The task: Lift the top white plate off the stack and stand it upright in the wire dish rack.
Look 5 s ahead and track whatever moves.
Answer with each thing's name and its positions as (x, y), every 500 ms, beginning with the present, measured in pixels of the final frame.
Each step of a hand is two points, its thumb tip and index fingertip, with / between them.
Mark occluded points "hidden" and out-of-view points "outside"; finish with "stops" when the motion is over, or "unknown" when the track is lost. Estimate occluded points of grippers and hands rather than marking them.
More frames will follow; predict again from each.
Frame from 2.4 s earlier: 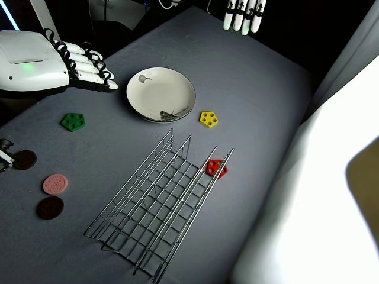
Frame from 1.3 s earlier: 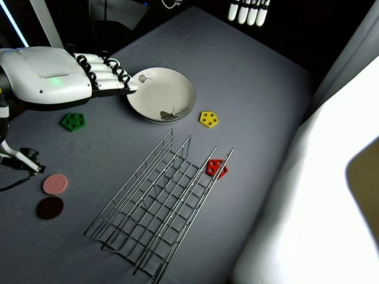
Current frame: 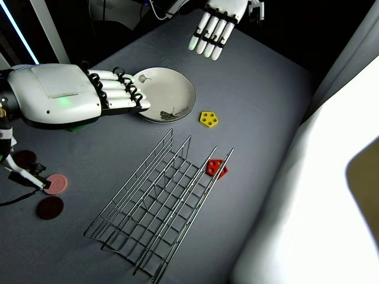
white plate with leaf prints near the rim: (161, 94) (161, 94) (161, 94) (161, 94) (161, 94) (161, 94) (161, 94) (161, 94) (159, 95) (154, 98) (149, 101)
left robot hand: (95, 95)/(134, 80) (95, 89)/(133, 73) (101, 85)/(138, 68) (98, 90)/(136, 78) (97, 87)/(137, 75) (98, 87)/(139, 76) (99, 89)/(141, 78) (99, 91)/(142, 78) (99, 94)/(138, 73) (97, 98)/(134, 75) (96, 102)/(129, 78)
right robot hand: (182, 12)/(191, 50) (169, 21)/(176, 57) (167, 26)/(169, 62) (167, 33)/(168, 70) (165, 37)/(166, 74) (164, 40)/(163, 77) (163, 43)/(161, 79) (162, 45)/(160, 82) (160, 47)/(159, 84) (152, 54)/(152, 91) (144, 61)/(146, 98)

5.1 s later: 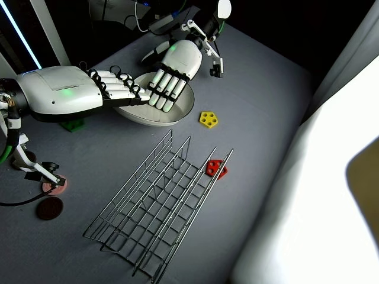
white plate with leaf prints near the rim: (147, 101) (147, 101) (148, 101) (149, 102) (149, 102) (149, 102) (149, 100) (148, 95) (146, 83) (152, 81) (159, 74)
left robot hand: (96, 103)/(129, 78) (104, 106)/(140, 79) (115, 108)/(148, 81) (123, 108)/(152, 84) (129, 109)/(150, 90) (130, 109)/(145, 97) (128, 104)/(144, 94) (128, 92)/(146, 85) (130, 73)/(148, 69) (133, 71)/(156, 64) (139, 63)/(163, 53)
right robot hand: (143, 62)/(144, 99) (143, 62)/(145, 99) (143, 62)/(145, 99) (144, 63)/(146, 100) (145, 63)/(146, 101) (146, 63)/(146, 101) (148, 64)/(151, 101) (162, 63)/(174, 101) (178, 52)/(197, 88) (187, 44)/(207, 78) (193, 40)/(212, 72)

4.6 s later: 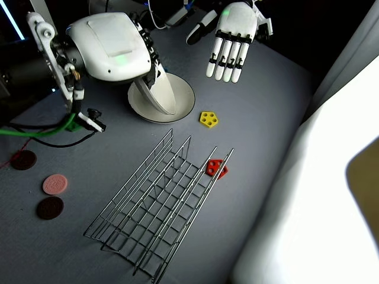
white plate with leaf prints near the rim: (152, 81) (160, 73) (164, 66) (166, 63) (174, 67) (182, 76) (189, 90) (195, 101) (196, 114) (197, 126) (197, 140)
left robot hand: (134, 70)/(156, 64) (139, 62)/(164, 51) (142, 54)/(169, 39) (144, 52)/(174, 31) (150, 56)/(183, 35) (157, 65)/(193, 47) (165, 80)/(204, 65) (171, 92)/(213, 81) (171, 104)/(217, 99) (170, 115)/(220, 117) (169, 127)/(222, 136)
right robot hand: (188, 43)/(208, 77) (193, 40)/(213, 71) (201, 40)/(221, 71) (209, 44)/(228, 73) (209, 47)/(225, 76) (213, 47)/(229, 75) (215, 46)/(231, 74) (216, 45)/(231, 73) stops

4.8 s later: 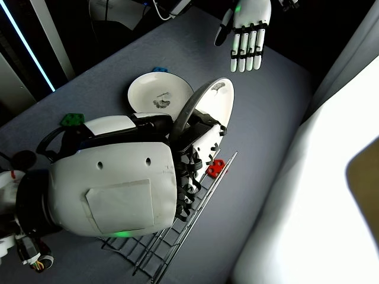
white plate with leaf prints near the rim: (197, 135) (195, 152) (192, 165) (188, 174) (185, 181) (183, 186) (181, 190) (179, 193) (178, 195) (176, 197) (175, 197)
wire dish rack: (162, 206) (163, 206) (163, 206) (163, 206) (163, 206) (163, 206) (163, 206) (165, 208) (168, 209) stops
left robot hand: (169, 123)/(223, 130) (169, 136)/(219, 149) (167, 147)/(215, 164) (164, 156)/(208, 172) (161, 164)/(202, 181) (161, 174)/(199, 190) (159, 178)/(195, 191) (158, 178)/(193, 190) (159, 177)/(191, 190) (159, 175)/(191, 188) (159, 167)/(204, 181)
right robot hand: (216, 45)/(233, 72) (216, 45)/(233, 72) (217, 45)/(233, 72) (216, 45)/(233, 72) (217, 45)/(233, 71) (217, 43)/(233, 69) (220, 43)/(236, 68) (218, 43)/(233, 68) (214, 43)/(229, 68) (211, 43)/(226, 67) (211, 42)/(226, 65)

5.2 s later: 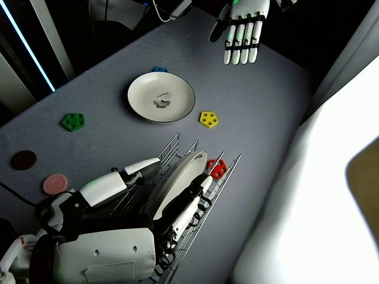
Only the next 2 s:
left robot hand: (159, 164)/(210, 177) (159, 163)/(218, 182) (157, 161)/(219, 182) (154, 140)/(224, 160) (153, 104)/(218, 69)
right robot hand: (211, 41)/(226, 64) (212, 41)/(227, 63) (213, 40)/(230, 62) (213, 39)/(229, 60) (214, 37)/(230, 58)

